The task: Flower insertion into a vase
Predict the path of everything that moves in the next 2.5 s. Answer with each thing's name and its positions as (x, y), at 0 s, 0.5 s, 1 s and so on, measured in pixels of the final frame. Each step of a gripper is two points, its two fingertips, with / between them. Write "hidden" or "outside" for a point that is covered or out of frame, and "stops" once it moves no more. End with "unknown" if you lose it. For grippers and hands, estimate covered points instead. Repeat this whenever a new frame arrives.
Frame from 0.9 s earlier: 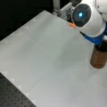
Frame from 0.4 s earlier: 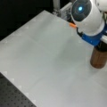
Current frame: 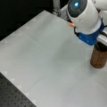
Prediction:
red tulip with green stem: (95, 25) (90, 26) stops
gripper: (96, 36)/(105, 42) (90, 34)/(103, 42) (77, 30)/(91, 40) (66, 27)/(79, 37) (54, 25)/(66, 34) (52, 25)/(64, 34)

